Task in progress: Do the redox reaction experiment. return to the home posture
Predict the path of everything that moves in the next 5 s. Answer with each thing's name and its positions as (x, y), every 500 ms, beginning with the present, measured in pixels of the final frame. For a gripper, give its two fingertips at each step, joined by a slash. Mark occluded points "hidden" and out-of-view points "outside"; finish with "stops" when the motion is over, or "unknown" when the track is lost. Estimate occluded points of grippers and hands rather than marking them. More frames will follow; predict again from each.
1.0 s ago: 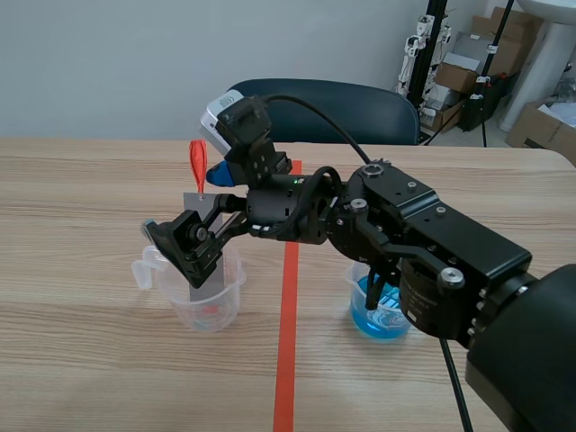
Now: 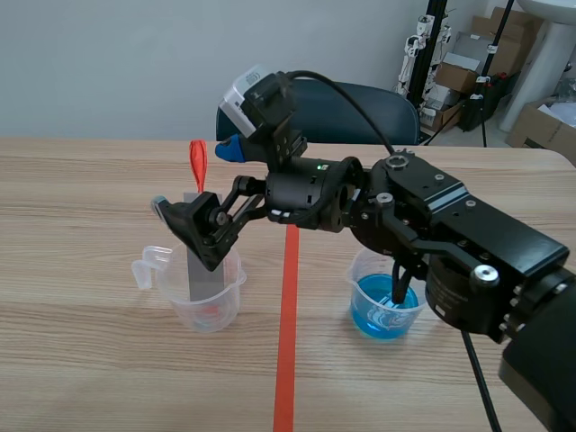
robot's left gripper: outside outside outside/(49, 260) outside/(70, 260) outside/(68, 303) (5, 166)/(80, 305) (28, 154)/(93, 287) stops
robot's right gripper: (162, 193)/(221, 144) (260, 124)/(329, 71) (367, 153)/(450, 97) (438, 122)/(542, 50) (430, 169)/(536, 93) (416, 238)/(503, 143) (411, 226)/(496, 127) (418, 209)/(511, 106) stops

